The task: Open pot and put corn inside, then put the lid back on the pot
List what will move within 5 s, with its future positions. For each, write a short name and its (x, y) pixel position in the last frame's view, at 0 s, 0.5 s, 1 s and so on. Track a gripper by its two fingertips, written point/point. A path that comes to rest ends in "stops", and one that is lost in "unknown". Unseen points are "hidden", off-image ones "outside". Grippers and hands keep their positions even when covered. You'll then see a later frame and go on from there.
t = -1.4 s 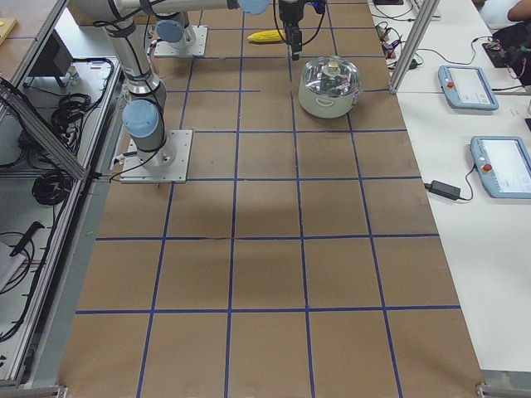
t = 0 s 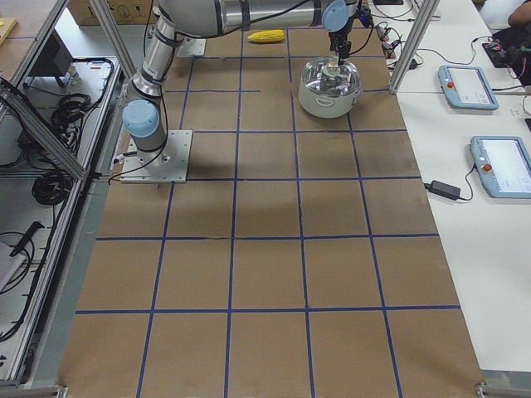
glass pot lid: (331, 75) (331, 75) (331, 75) (331, 75) (332, 76) (326, 72) (317, 64) (308, 56) (288, 57) (277, 59) (281, 64)
robot's left gripper: outside outside outside outside outside outside outside outside outside/(281, 7) (276, 19)/(276, 29) (276, 19)/(276, 29)
robot's right gripper: (334, 51)/(341, 64) (334, 57)/(341, 70) (332, 60)/(339, 73) (331, 61)/(338, 74) (332, 66)/(336, 73) (335, 64)/(339, 71) (340, 53)/(346, 60) (310, 42)/(315, 50) (286, 42)/(290, 50) (278, 48)/(282, 56) (281, 51)/(285, 60)

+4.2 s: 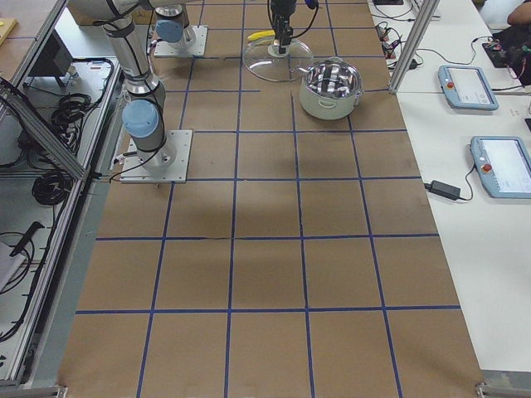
glass pot lid: (278, 58) (278, 60) (283, 66) (285, 70) stops
yellow corn cob: (266, 36) (266, 36) (266, 36) (266, 36) (266, 36) (275, 34) (289, 31) (303, 28) (317, 44) (330, 61) (330, 74)
robot's left gripper: (281, 9)/(281, 19) (274, 20)/(274, 30) (278, 20)/(278, 30) (276, 26)/(277, 35) (273, 30)/(275, 39) (273, 34)/(274, 39) (285, 28)/(286, 31) (309, 25)/(310, 28) (327, 42)/(328, 44) (341, 56)/(342, 59) (345, 55)/(346, 63)
robot's right gripper: (280, 44)/(284, 52) (279, 50)/(283, 58) (284, 54)/(287, 62) (285, 57)/(289, 65) stops

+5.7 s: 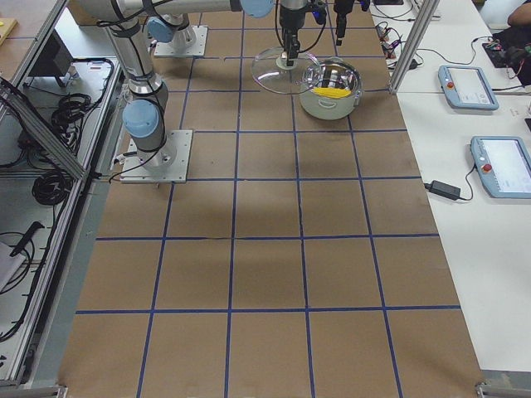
glass pot lid: (286, 70) (298, 68) (309, 66) (320, 66) (330, 70) (333, 72) stops
robot's left gripper: (336, 28)/(337, 38) outside/(307, 9) outside outside stops
robot's right gripper: (287, 57)/(290, 65) (288, 57)/(291, 66) (300, 54)/(303, 62) (326, 53)/(329, 60) (335, 58)/(338, 65) (334, 62)/(337, 69) (334, 63)/(337, 70) (334, 63)/(337, 71) (333, 64)/(336, 71) (333, 64)/(336, 71) (338, 54)/(344, 68)

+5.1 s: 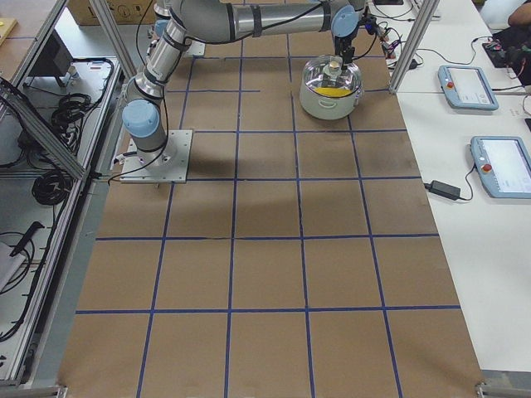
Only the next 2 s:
robot's right gripper: (338, 53)/(344, 66) (336, 39)/(343, 53) (316, 42)/(321, 58) (303, 47)/(306, 63) (298, 45)/(301, 61)

